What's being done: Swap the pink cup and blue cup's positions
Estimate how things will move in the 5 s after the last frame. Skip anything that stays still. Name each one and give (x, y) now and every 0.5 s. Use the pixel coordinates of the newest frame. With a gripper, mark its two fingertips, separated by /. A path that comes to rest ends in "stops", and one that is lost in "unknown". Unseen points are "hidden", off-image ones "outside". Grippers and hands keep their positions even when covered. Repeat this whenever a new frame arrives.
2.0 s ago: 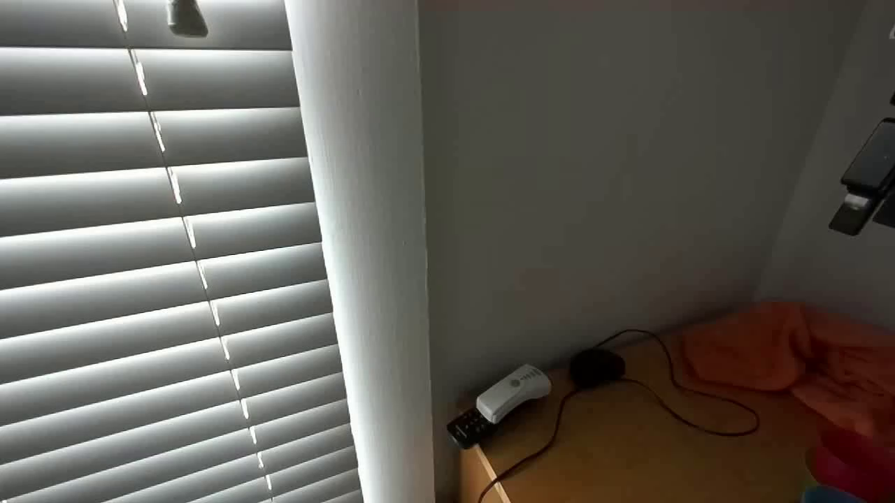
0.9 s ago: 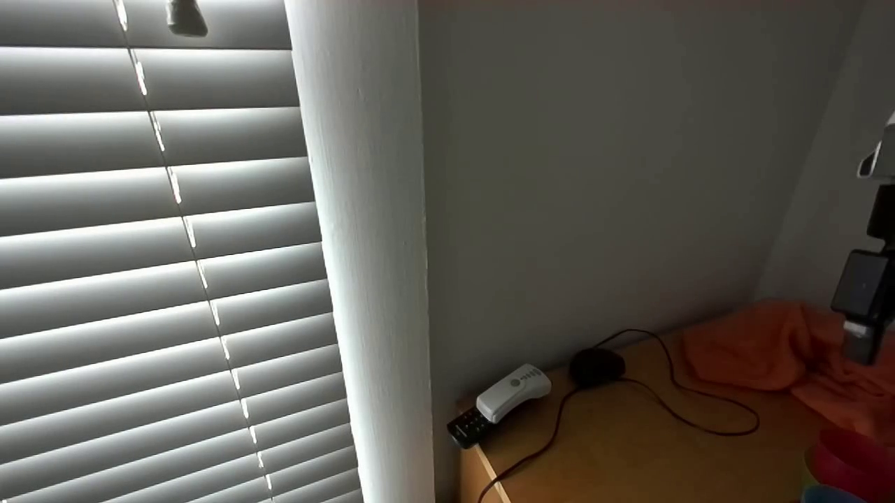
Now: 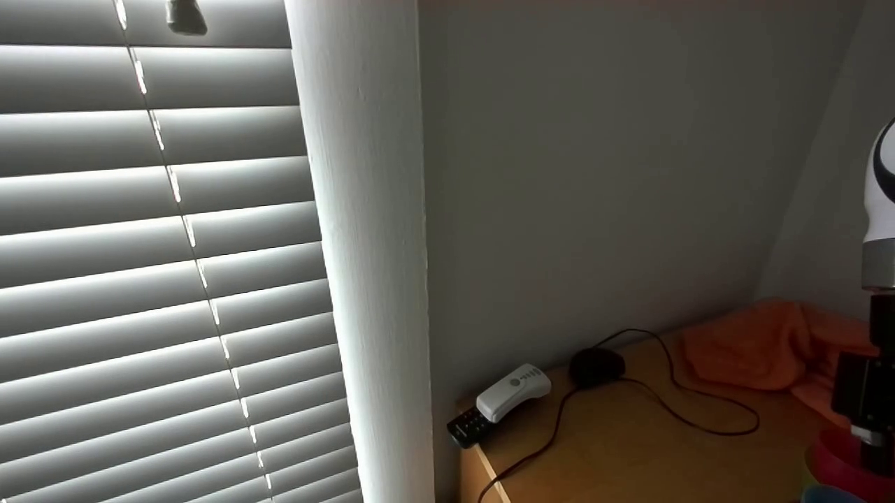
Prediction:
blue cup: (834, 499) (834, 499) (834, 499) (834, 499) (834, 499) (834, 499) (834, 499) hidden hidden (847, 485) (805, 449)
black robot gripper: (875, 469)/(894, 450) (868, 502)/(894, 489) (819, 502)/(894, 502) (816, 502)/(885, 502) (812, 502)/(874, 502) (819, 502)/(855, 502) (796, 502)/(882, 502) (816, 502)/(839, 502) (843, 502)/(857, 502) (844, 475)/(856, 472) (785, 430)/(797, 430)

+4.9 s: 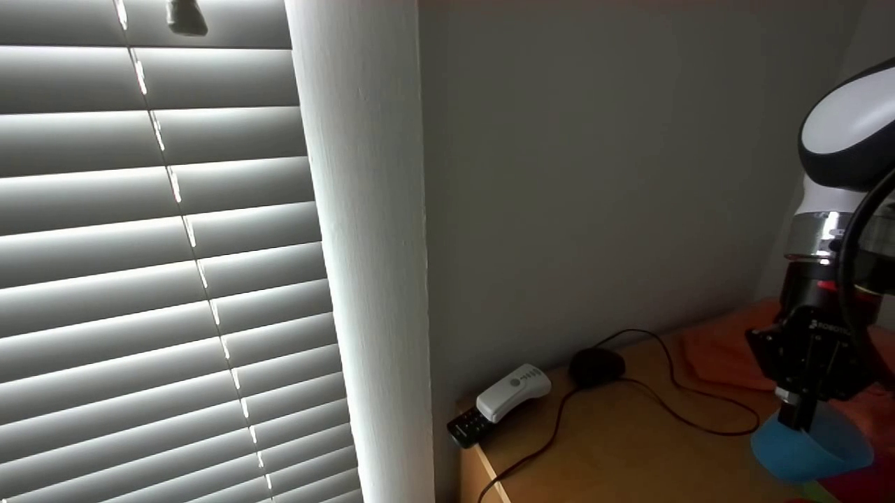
blue cup: (811, 446) (770, 463) (745, 465) (730, 466) stops
black robot gripper: (792, 428)/(804, 428) (747, 440)/(759, 441) (719, 438)/(728, 441) (698, 437)/(710, 444) (682, 421)/(722, 444) (712, 398)/(794, 435) (782, 403)/(880, 433) (804, 424)/(894, 448) (806, 435)/(889, 460) (827, 455)/(869, 468) (845, 452)/(865, 459)

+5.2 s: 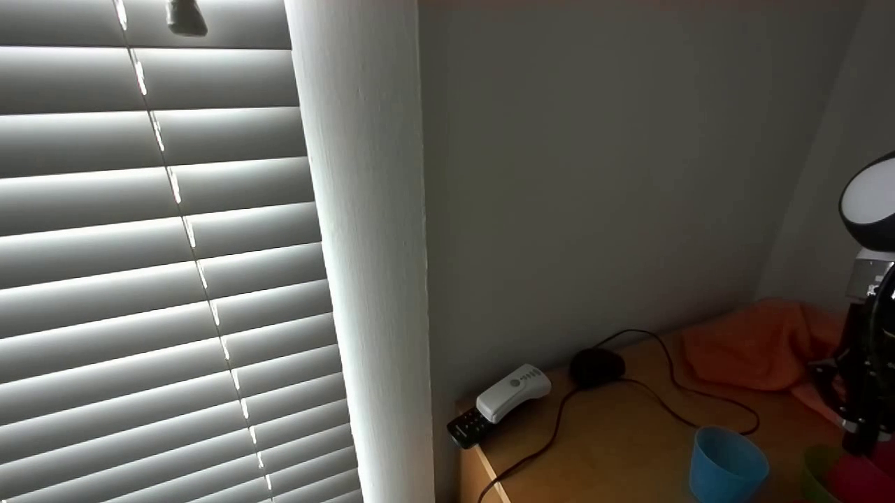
blue cup: (729, 465) (729, 465) (729, 465) (729, 465) (729, 465) (729, 465) (729, 465) (729, 465) (729, 465) (740, 458) (788, 437)
pink cup: (871, 474) (883, 482) (870, 497) hidden hidden hidden hidden hidden hidden hidden hidden
black robot gripper: (852, 451)/(863, 456) (873, 449)/(886, 450) (861, 478)/(875, 478) (848, 502)/(862, 502) (834, 502)/(850, 502) (805, 497)/(892, 502) (759, 432)/(852, 454) (733, 436)/(818, 457) (738, 461)/(790, 474) (764, 458)/(782, 464) (817, 434)/(827, 439)

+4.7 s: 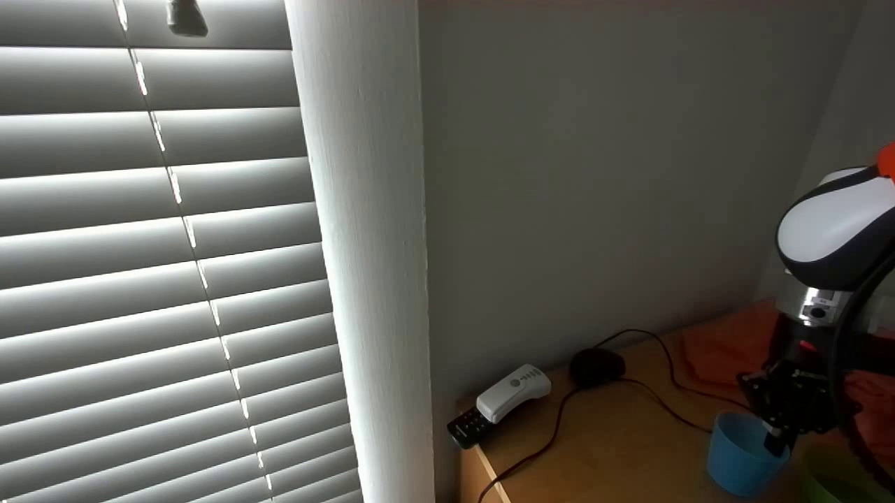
blue cup: (747, 454) (809, 429) (867, 426) (884, 447) (869, 457) (858, 463) (857, 467) stops
black robot gripper: (772, 451)/(782, 456) (840, 426)/(850, 430) (888, 425)/(893, 429) (894, 448)/(894, 452) (894, 459)/(894, 463) (893, 465)/(894, 469) (889, 470)/(894, 474) (874, 465)/(894, 479) (854, 428)/(894, 455) (874, 413)/(894, 442) (894, 411)/(894, 437)

